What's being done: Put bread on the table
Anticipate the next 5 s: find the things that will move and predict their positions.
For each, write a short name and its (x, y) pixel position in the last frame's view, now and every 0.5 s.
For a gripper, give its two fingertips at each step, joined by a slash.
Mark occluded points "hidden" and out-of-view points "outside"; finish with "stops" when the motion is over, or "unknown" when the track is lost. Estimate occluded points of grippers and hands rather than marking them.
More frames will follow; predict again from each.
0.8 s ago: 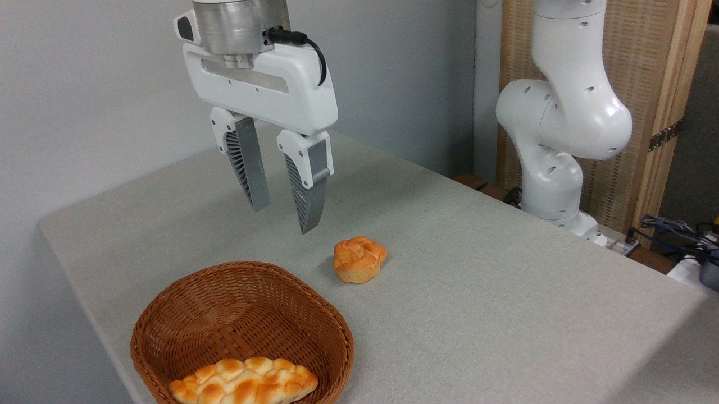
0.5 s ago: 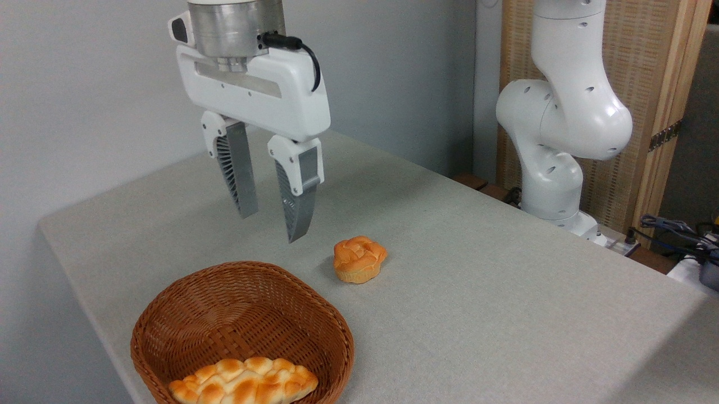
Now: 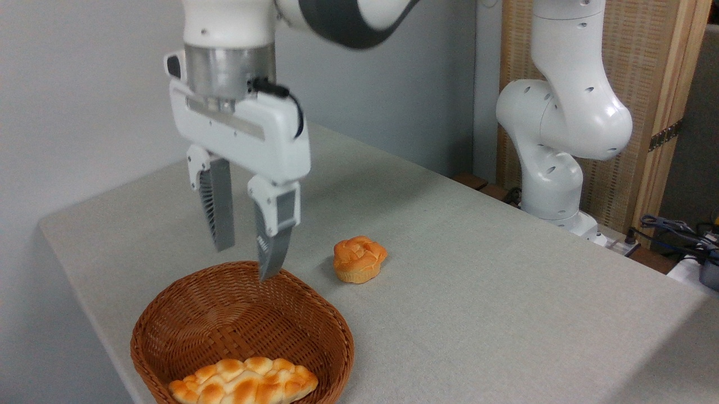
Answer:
braided bread loaf: (244, 383) (244, 383) (241, 385) (238, 386) (233, 384) (252, 356) (305, 288) (379, 258) (418, 273) (421, 285) (421, 287)
robot gripper: (225, 248)/(268, 277) (235, 306)/(267, 338) (227, 344)/(256, 375) (221, 375)/(245, 403) (220, 375)/(236, 397) (240, 348)/(251, 364) (294, 280)/(303, 294) (367, 250)/(376, 263) (404, 268)/(415, 279) (403, 272)/(424, 290) (359, 228)/(391, 249)

